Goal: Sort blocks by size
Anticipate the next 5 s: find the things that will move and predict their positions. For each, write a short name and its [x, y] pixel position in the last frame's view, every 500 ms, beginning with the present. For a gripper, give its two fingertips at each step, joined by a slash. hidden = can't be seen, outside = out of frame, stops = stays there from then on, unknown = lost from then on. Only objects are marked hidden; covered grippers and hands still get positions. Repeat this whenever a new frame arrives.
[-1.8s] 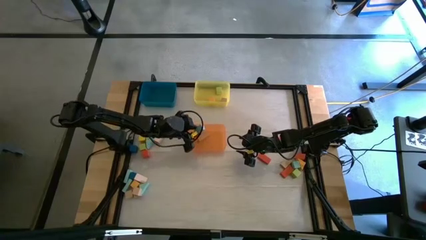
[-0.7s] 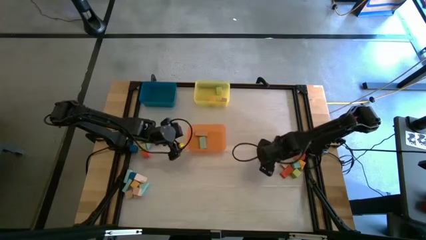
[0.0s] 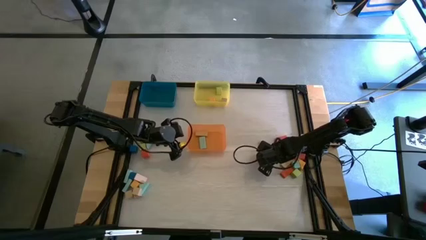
red rectangular block: hidden hidden hidden [220, 130] [212, 129] [212, 140] stops
robot's left gripper: [184, 136]/[187, 145] [185, 136]/[188, 144] [185, 136]/[188, 144] [187, 135]/[189, 143] [187, 134]/[189, 143] [187, 134]/[189, 143] [187, 134]/[189, 142] [187, 134]/[189, 142] [187, 134]/[189, 142] [187, 133]/[190, 141] [192, 131]/[194, 140]
robot's right gripper: [263, 164]/[269, 155] [268, 164]/[270, 160] [243, 154]/[244, 149] [220, 135]/[221, 129] [212, 133]/[214, 127] [228, 141]/[231, 128] [255, 143]/[262, 134] [260, 148]/[268, 140] [259, 152]/[267, 145] [260, 151]/[263, 147] [252, 149]/[255, 144]

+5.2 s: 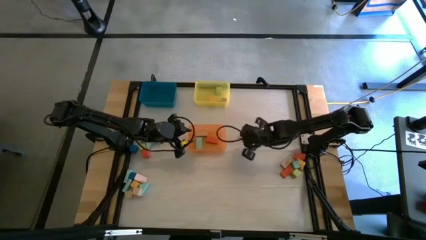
plain wooden block: hidden [224, 127] [214, 132] [212, 134] [209, 137] [207, 139] stops
red rectangular block: hidden [281, 139] [281, 139] [281, 139] [281, 139] [281, 139] [281, 139] [281, 139] [281, 139] [278, 139] [265, 135]
robot's right gripper: [243, 141]/[245, 137] [222, 131]/[224, 126] [213, 135]/[214, 130] [209, 134]/[211, 129] [210, 139]/[213, 127] [238, 129]/[245, 117] [268, 129]/[279, 121] [276, 137]/[287, 131] [277, 143]/[288, 138] [276, 144]/[286, 139] [273, 142]/[283, 137]

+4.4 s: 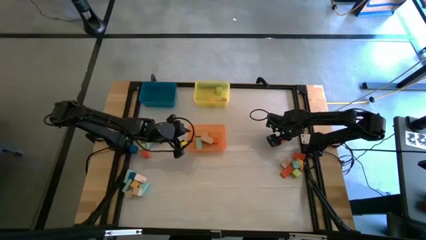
red rectangular block: [281, 139] [268, 136] [254, 132] [242, 130] [233, 129] [223, 129] [218, 130] [218, 135] stops
robot's right gripper: [276, 144]/[287, 139] [276, 143]/[286, 138] [256, 137]/[263, 131] [235, 134]/[239, 126] [223, 134]/[225, 125] [217, 135]/[219, 126] [215, 136]/[216, 125] [240, 147]/[243, 135] [273, 159]/[282, 149] [283, 166]/[290, 160] [282, 165]/[283, 165]

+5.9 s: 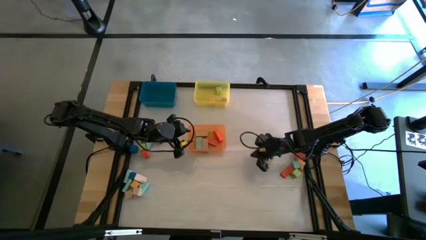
robot's right gripper: [250, 155]/[251, 155] [243, 156]/[244, 147] [245, 161]/[246, 148] [269, 170]/[268, 156] [272, 171]/[267, 158] [272, 169]/[267, 161] [268, 168]/[266, 163] [259, 170]/[258, 165] [251, 163]/[250, 158] [242, 148]/[242, 142] [229, 133]/[230, 127]

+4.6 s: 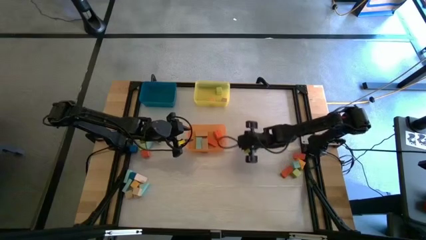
plain wooden block: hidden hidden [228, 115] [222, 132] [216, 136] stops
robot's right gripper: [240, 145]/[240, 140] [228, 131]/[229, 126] [225, 117]/[227, 112] [214, 136]/[214, 130] [210, 138]/[211, 132] [222, 142]/[222, 130] [265, 163]/[267, 152] [278, 178]/[282, 168] [289, 173]/[289, 171] [275, 175]/[275, 174] [259, 167]/[259, 165]

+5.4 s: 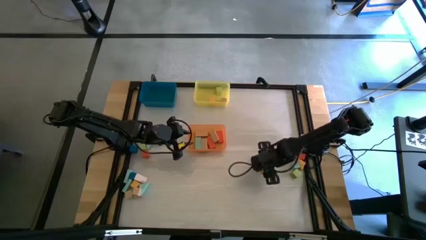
red rectangular block: hidden hidden hidden hidden [229, 139] [223, 137] [206, 138] [198, 139] stops
robot's right gripper: [262, 172]/[260, 161] [262, 169]/[258, 158] [261, 167]/[259, 163] [260, 166]/[259, 161] [240, 154]/[240, 148] [216, 136]/[217, 130] [215, 140]/[217, 130] [256, 148]/[259, 137] [279, 158]/[283, 150] [294, 166]/[296, 162] [298, 167]/[299, 166]

